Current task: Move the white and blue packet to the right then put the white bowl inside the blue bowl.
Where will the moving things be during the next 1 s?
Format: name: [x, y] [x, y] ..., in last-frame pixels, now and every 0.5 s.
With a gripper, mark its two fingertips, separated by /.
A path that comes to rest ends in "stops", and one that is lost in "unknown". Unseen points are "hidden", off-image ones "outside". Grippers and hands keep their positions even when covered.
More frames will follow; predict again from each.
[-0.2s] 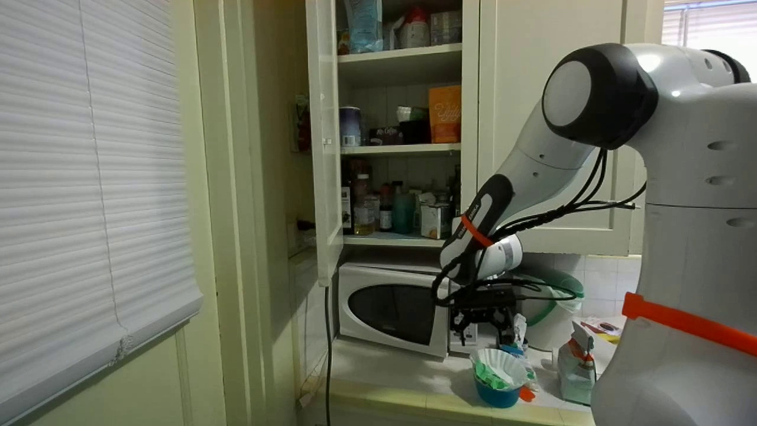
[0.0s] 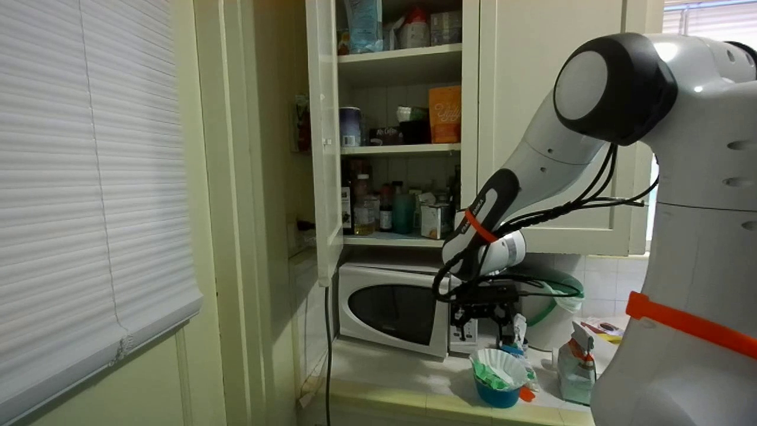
gripper: [499, 338]/[466, 339] [505, 332]/[471, 333] [516, 329]/[481, 330]

